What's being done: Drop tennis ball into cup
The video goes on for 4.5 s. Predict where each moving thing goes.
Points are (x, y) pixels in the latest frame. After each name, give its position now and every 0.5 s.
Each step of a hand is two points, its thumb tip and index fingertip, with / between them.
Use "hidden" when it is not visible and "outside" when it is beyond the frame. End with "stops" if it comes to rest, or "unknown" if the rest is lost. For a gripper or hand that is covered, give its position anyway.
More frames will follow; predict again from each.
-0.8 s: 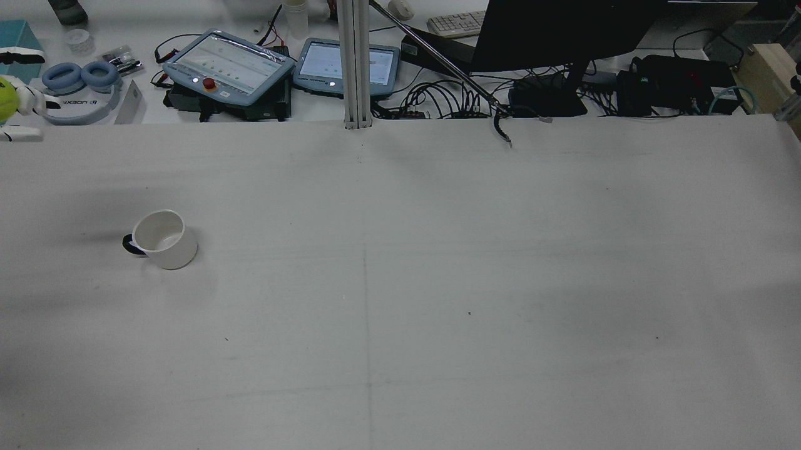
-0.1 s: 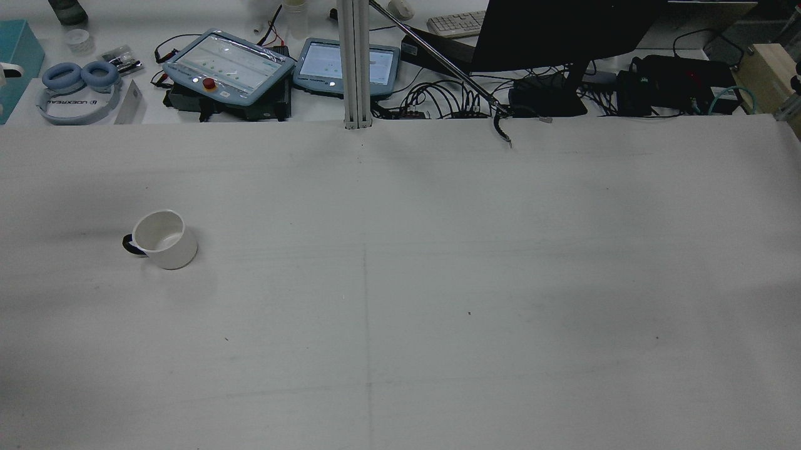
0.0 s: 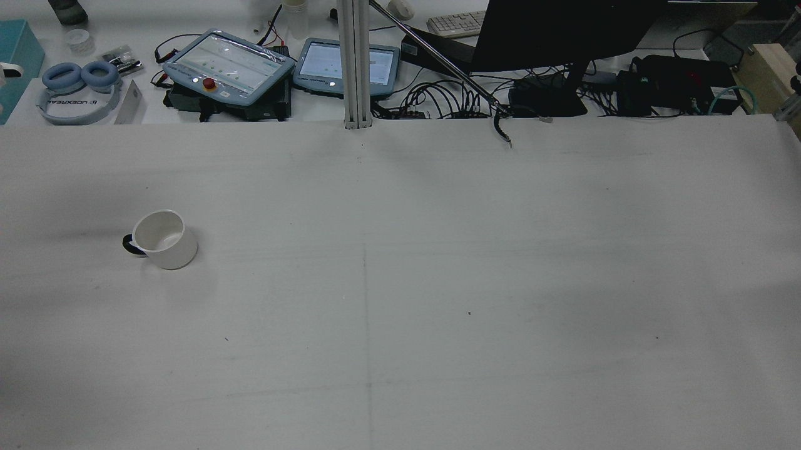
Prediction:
yellow tennis ball: hidden (4, 102) (62, 137) (119, 171) (158, 194) (155, 202) (159, 235) (162, 240) (166, 241) (169, 241)
black and white robot hand: (0, 149)/(21, 74) (42, 138)/(47, 62) (103, 171)/(107, 101) (161, 203)/(165, 139) (194, 227)/(201, 164) (181, 226)/(190, 162) (150, 234)/(163, 162) (96, 194)/(117, 122) (40, 149)/(67, 76) (0, 116)/(33, 44)

